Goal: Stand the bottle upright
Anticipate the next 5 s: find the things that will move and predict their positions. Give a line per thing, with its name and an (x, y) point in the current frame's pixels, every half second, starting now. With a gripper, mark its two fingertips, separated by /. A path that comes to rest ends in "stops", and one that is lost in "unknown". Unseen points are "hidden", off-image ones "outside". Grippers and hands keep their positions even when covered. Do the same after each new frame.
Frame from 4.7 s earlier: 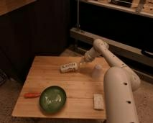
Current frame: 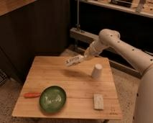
white labeled bottle: (75, 61) (77, 62) (77, 64) (77, 65) (78, 69) (79, 73) (80, 75) (80, 78) stops
robot's right gripper: (85, 57)/(84, 56) (87, 57)/(87, 56) (87, 57)/(87, 56) (86, 57)/(86, 56) (86, 60)/(85, 60) (86, 64)/(85, 63) (86, 66)/(85, 65) (84, 68)/(84, 67) (84, 69)/(83, 68) (84, 69)/(83, 69) (86, 71)/(82, 68)

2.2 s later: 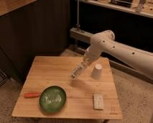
white labeled bottle: (78, 71) (79, 74) (80, 76) (80, 78) (80, 79) (80, 79) (80, 79) (81, 79) (83, 78) (84, 78) (84, 78)
robot's right gripper: (86, 62)/(85, 61) (86, 65)/(85, 64) (85, 66)/(84, 66) (84, 68)/(83, 68) (84, 69)/(83, 69) (84, 69)/(83, 69) (87, 71)/(81, 67) (89, 73)/(80, 67) (90, 73)/(81, 67) (90, 74)/(81, 67) (88, 72)/(83, 69)

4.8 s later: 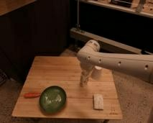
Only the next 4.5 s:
robot's right gripper: (88, 72)/(82, 69) (89, 73)/(82, 69) (87, 71)/(86, 70) (87, 71)/(86, 71) (87, 71)/(86, 71) (87, 71)/(86, 71) (88, 72)/(85, 70) (92, 75)/(80, 68) (92, 74)/(78, 66) (92, 74)/(78, 66)

